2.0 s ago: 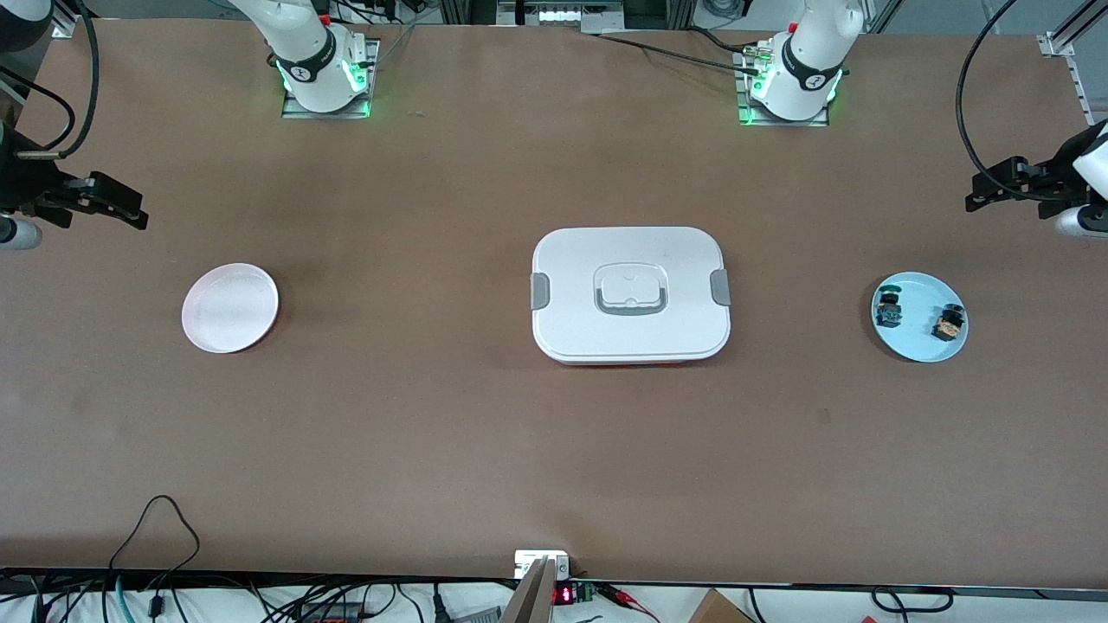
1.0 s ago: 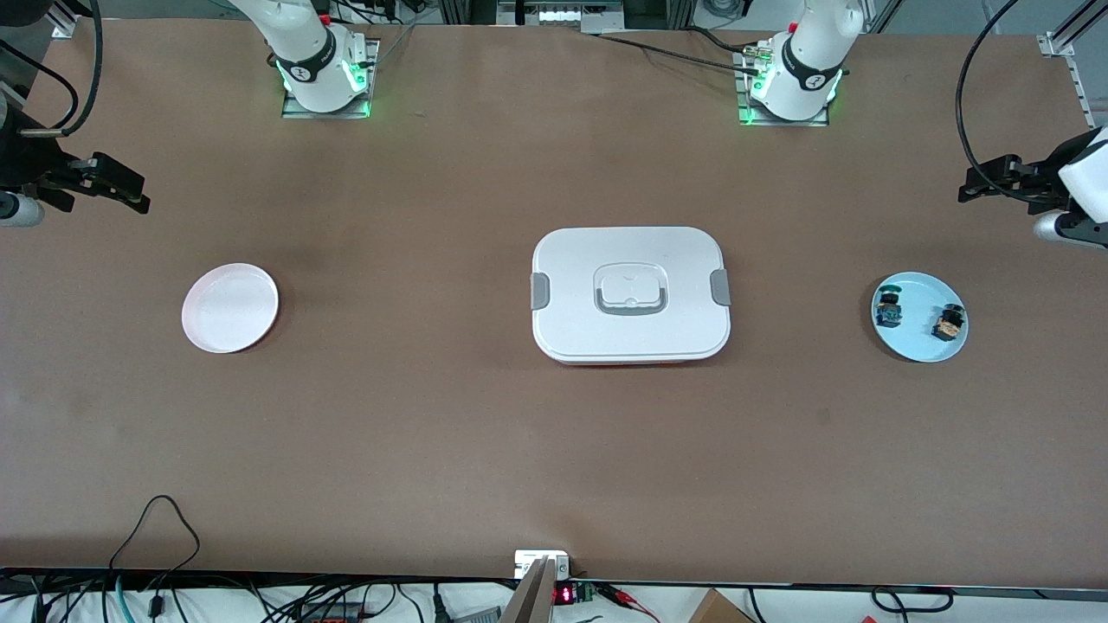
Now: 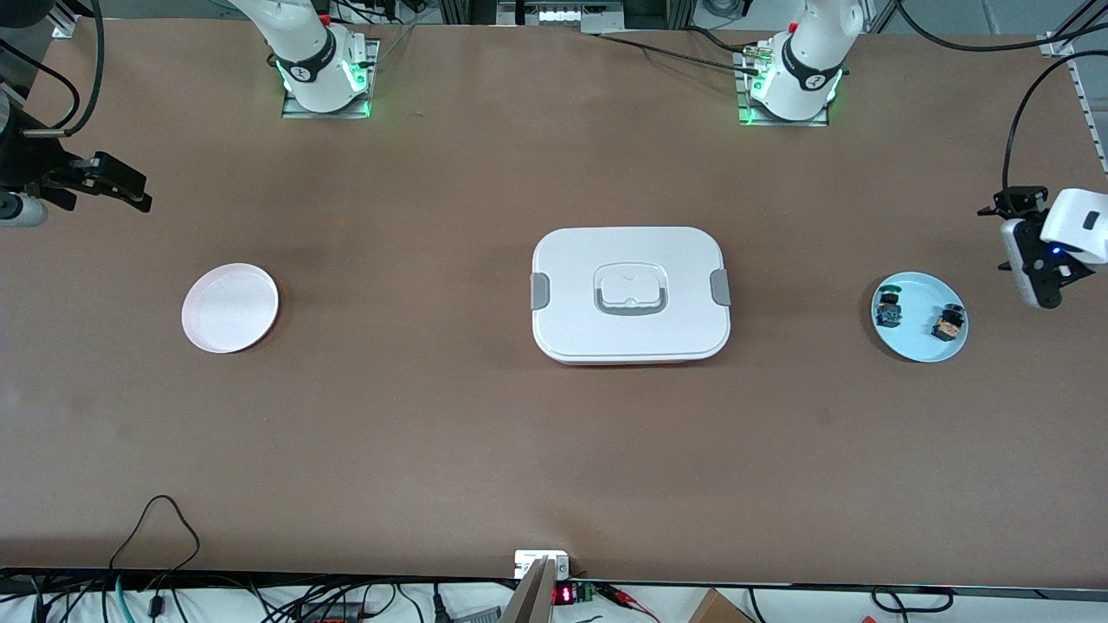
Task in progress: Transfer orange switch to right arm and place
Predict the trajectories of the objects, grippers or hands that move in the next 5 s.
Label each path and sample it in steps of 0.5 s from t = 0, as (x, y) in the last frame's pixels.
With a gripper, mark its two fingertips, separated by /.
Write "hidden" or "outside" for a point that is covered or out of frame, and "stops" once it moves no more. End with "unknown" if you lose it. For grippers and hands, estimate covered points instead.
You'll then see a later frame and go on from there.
robot's left gripper: (984, 214)/(1003, 263) (980, 240)/(980, 290) (998, 263)/(985, 308) (986, 276)/(973, 318) (971, 288)/(957, 329) (968, 296)/(953, 336) (963, 299)/(949, 338) (960, 300)/(947, 339) (960, 301)/(946, 340) (956, 305)/(944, 341) (953, 310)/(942, 340)

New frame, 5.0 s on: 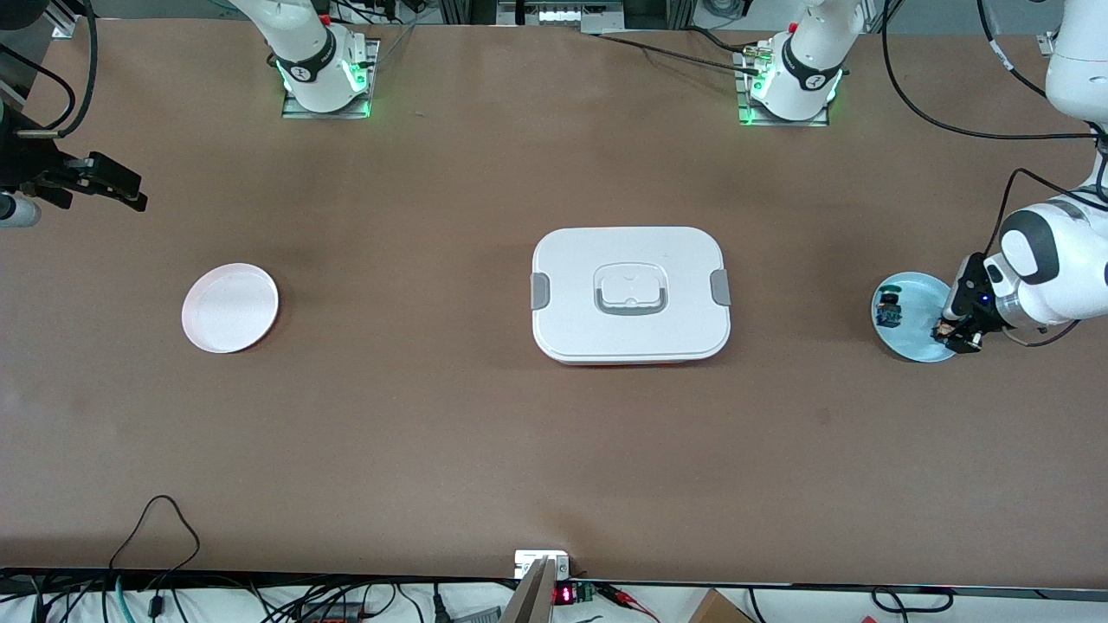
orange switch: (949, 322) (949, 320) (933, 301) (850, 264) (791, 228) (747, 197) (696, 177) (644, 172) (632, 171) stops
robot's left gripper: (953, 310)/(942, 340) (954, 309)/(945, 340) (936, 284)/(926, 317) (856, 245)/(839, 279) (797, 211)/(776, 250) (760, 171)/(737, 217) (706, 145)/(686, 198) (643, 146)/(629, 200) stops
robot's right gripper: (72, 202)/(140, 205) (72, 202)/(140, 205) (71, 203)/(140, 205) (72, 199)/(141, 202) (79, 207)/(147, 209) (166, 191)/(215, 179) (262, 184)/(282, 159) (338, 212)/(332, 196) (415, 219)/(400, 218) (529, 211)/(520, 217) (586, 194)/(580, 204)

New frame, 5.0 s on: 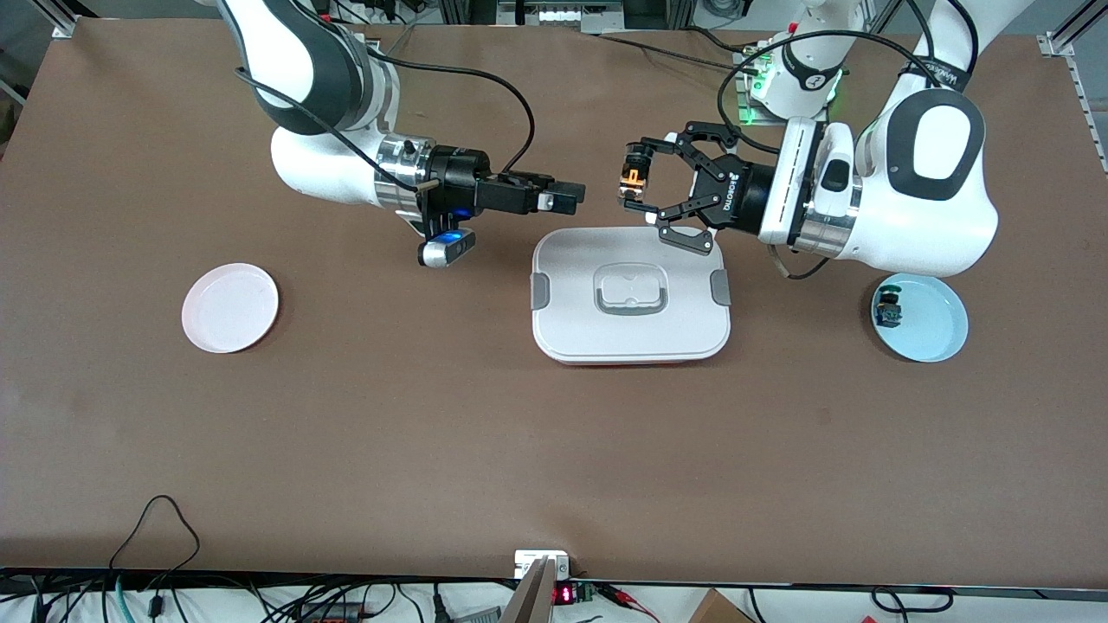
robot's left gripper: (640, 147)/(626, 203) (641, 148)/(628, 204) (642, 149)/(629, 205) (642, 149)/(629, 205) (642, 149)/(629, 205) (642, 149)/(629, 205) (642, 149)/(629, 205) (643, 149)/(630, 205) (643, 149)/(630, 205) (670, 152)/(654, 226) (825, 205)/(814, 273)
robot's right gripper: (586, 195)/(579, 204) (602, 180)/(599, 186) (605, 180)/(603, 185) (615, 183)/(615, 184) (629, 178)/(633, 173) (631, 185)/(635, 180) (638, 187)/(641, 184) (652, 187)/(655, 181) stops

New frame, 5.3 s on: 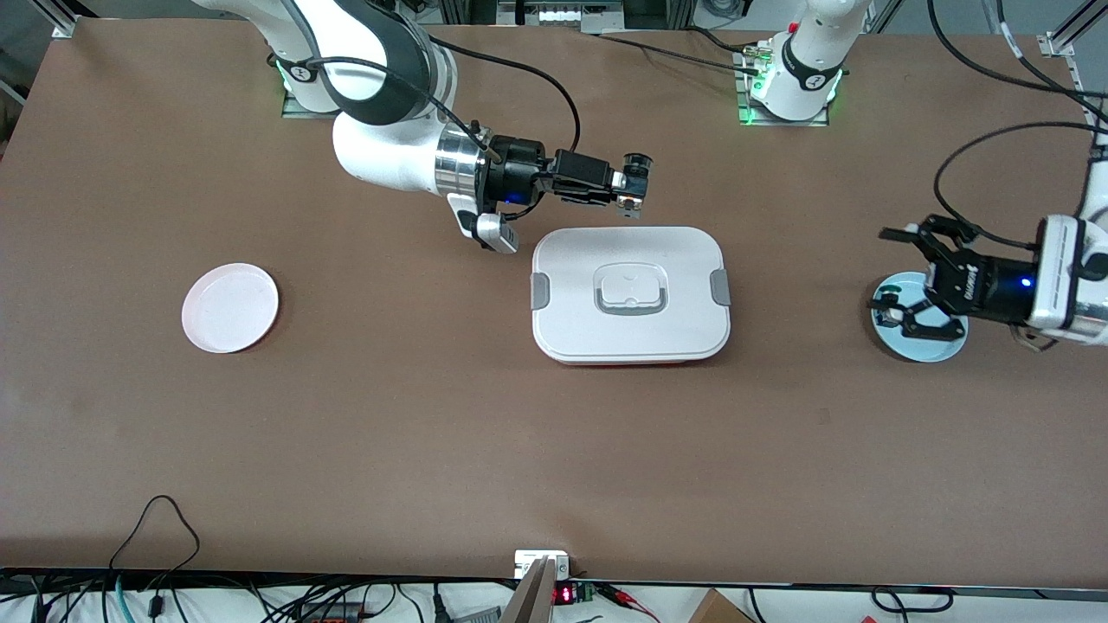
orange switch: (634, 183) (588, 202) (542, 220) (481, 228) (405, 223) (337, 218) (275, 231) (224, 248) (203, 268) (205, 279) (212, 289)
robot's left gripper: (882, 237)/(871, 300) (1029, 278)/(1041, 343) (1044, 277)/(1059, 344) (1012, 242)/(1041, 314) (968, 186)/(1027, 242) (967, 201)/(1033, 234) (916, 224)/(985, 238) (922, 208)/(990, 220) (959, 211)/(1028, 217) (954, 219)/(1023, 225) (951, 230)/(1025, 236)
robot's right gripper: (645, 198)/(649, 189) (611, 225)/(618, 215) (561, 238)/(568, 228) (492, 240)/(496, 230) (412, 229)/(417, 219) (336, 226)/(346, 212) (253, 251)/(267, 234) (225, 278)/(237, 260) (203, 303)/(212, 284) (212, 308)/(218, 289) (209, 315)/(213, 296)

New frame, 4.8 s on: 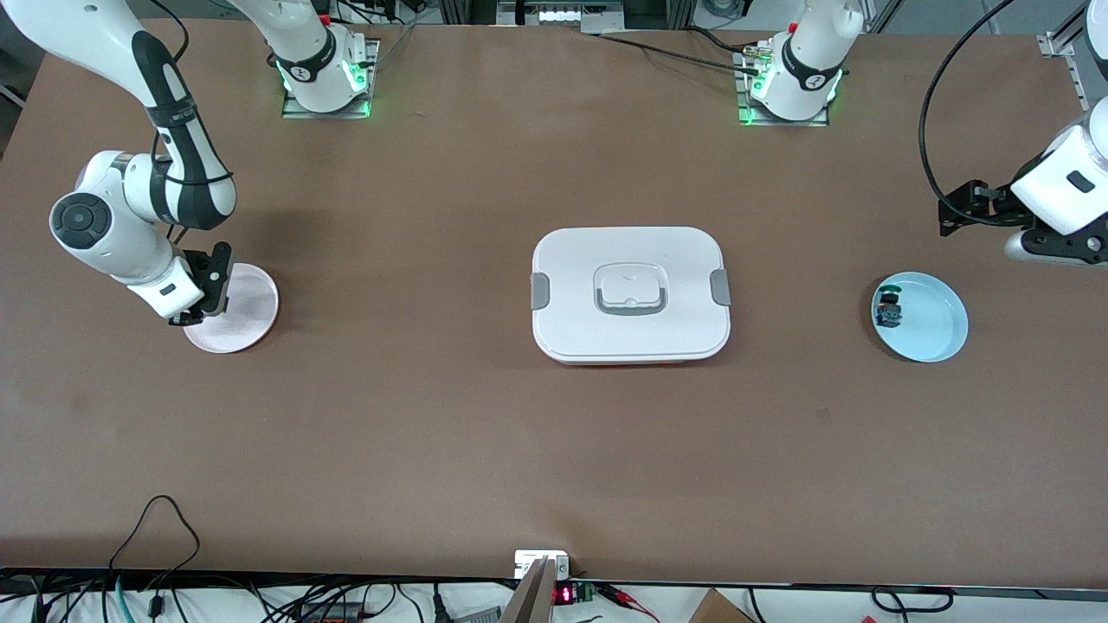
orange switch: (208, 287) (224, 294) (234, 299) stops
robot's right gripper: (207, 314)/(212, 295) (221, 312)/(224, 293) (236, 311)/(238, 293) (229, 325)/(235, 287) (206, 336)/(224, 290) (184, 322)/(226, 288) (185, 293)/(233, 281) (160, 254)/(214, 250) (100, 251)/(165, 249) (73, 245)/(141, 248) (78, 245)/(145, 247)

